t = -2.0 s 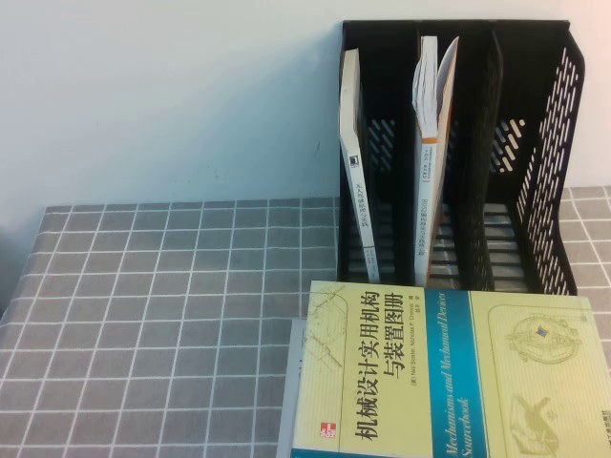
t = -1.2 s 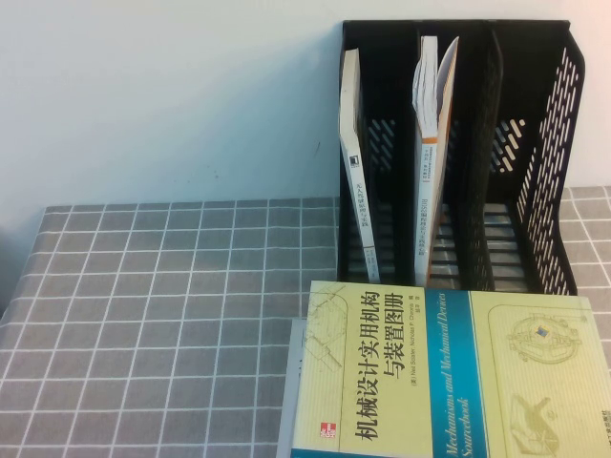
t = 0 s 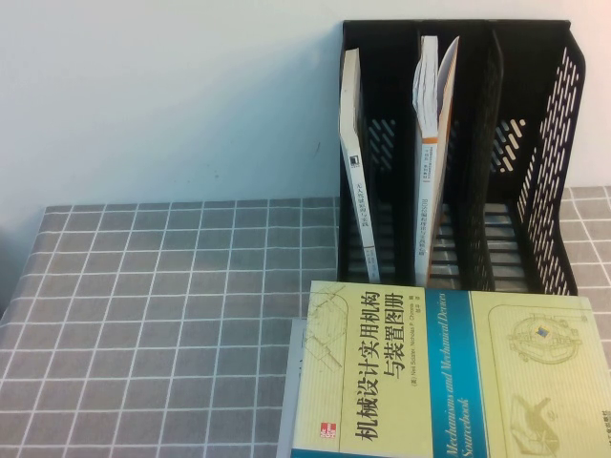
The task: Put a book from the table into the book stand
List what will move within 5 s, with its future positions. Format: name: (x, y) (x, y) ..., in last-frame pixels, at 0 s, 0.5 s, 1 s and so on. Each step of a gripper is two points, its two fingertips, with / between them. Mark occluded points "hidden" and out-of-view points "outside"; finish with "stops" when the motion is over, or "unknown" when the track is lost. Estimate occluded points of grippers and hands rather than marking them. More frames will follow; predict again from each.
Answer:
yellow and blue hardcover book: (453, 380) (453, 380) (453, 380) (453, 380) (453, 380) (453, 380) (453, 380) (453, 380) (452, 380) (439, 376) (413, 373)
left gripper: outside outside outside outside outside (166, 336)/(162, 328) (170, 339)/(166, 331) (177, 344)/(173, 336) (181, 350)/(178, 341) (182, 351)/(178, 343) (192, 346)/(187, 341)
right gripper: outside outside outside outside outside (606, 378)/(604, 369) outside outside outside (596, 371)/(593, 360) (571, 371)/(567, 356)

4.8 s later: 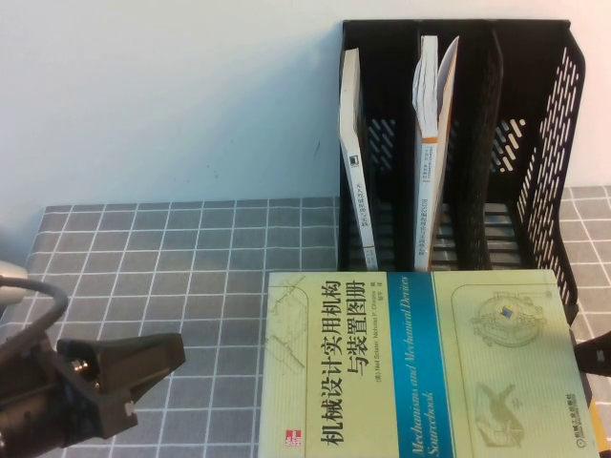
yellow and blue hardcover book: (420, 370) (404, 376) (387, 381) (375, 382) (375, 382) (375, 382) (375, 382) (375, 382) (376, 381) (372, 361) (367, 341)
left gripper: (182, 351)/(179, 343) (206, 338)/(200, 339) (221, 318)/(210, 332) (203, 283)/(183, 320) (204, 306)/(188, 347) (205, 329)/(194, 373) (231, 341)/(219, 388) (279, 361)/(260, 401) (273, 364)/(262, 384) (271, 326)/(261, 346) (270, 287)/(260, 308)
right gripper: (578, 364)/(574, 350) (561, 380)/(557, 366) (545, 393)/(541, 378) (533, 393)/(529, 379) (533, 393)/(529, 379) (533, 393)/(529, 379) (533, 393)/(529, 379) (533, 393)/(529, 379) (533, 393)/(529, 379) (547, 374)/(544, 360) (562, 355)/(559, 341)

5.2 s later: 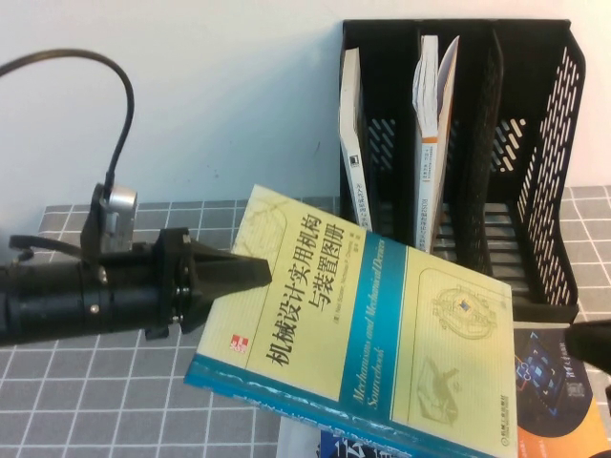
yellow and blue hardcover book: (366, 333) (362, 306) (404, 257) (453, 173) (457, 56) (466, 48) (479, 111) (503, 119) (524, 114) (523, 115) (498, 132)
left gripper: (269, 272)/(260, 293) (272, 236)/(262, 256) (318, 176)/(308, 197) (373, 130)/(361, 151) outside outside (516, 38)/(492, 40) (538, 32)/(514, 34) (563, 26)/(538, 27) (560, 27)/(535, 28) (531, 47)/(505, 48)
right gripper: (568, 347)/(565, 333) (523, 431)/(521, 416) (511, 456)/(509, 446) outside outside outside outside outside outside outside outside

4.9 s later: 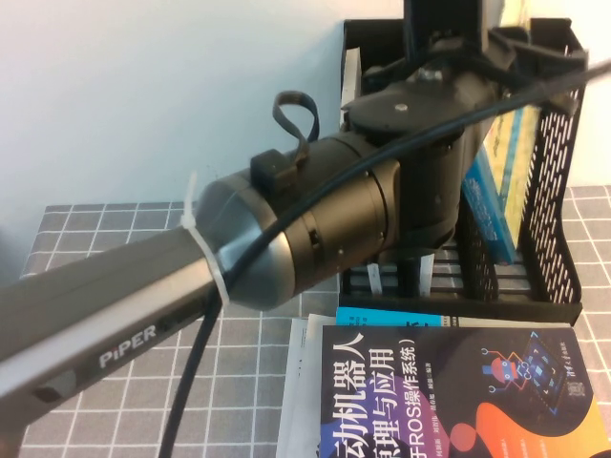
yellow and blue hardcover book: (495, 134) (513, 125) (500, 156) (522, 163) (528, 167) (518, 166) stops
left gripper: (527, 50)/(500, 50) (546, 38)/(522, 40) (531, 84)/(501, 82) (556, 72)/(495, 59) (571, 65)/(492, 46) outside outside (358, 334)/(342, 208) (318, 340)/(301, 213) (77, 430)/(82, 289) outside

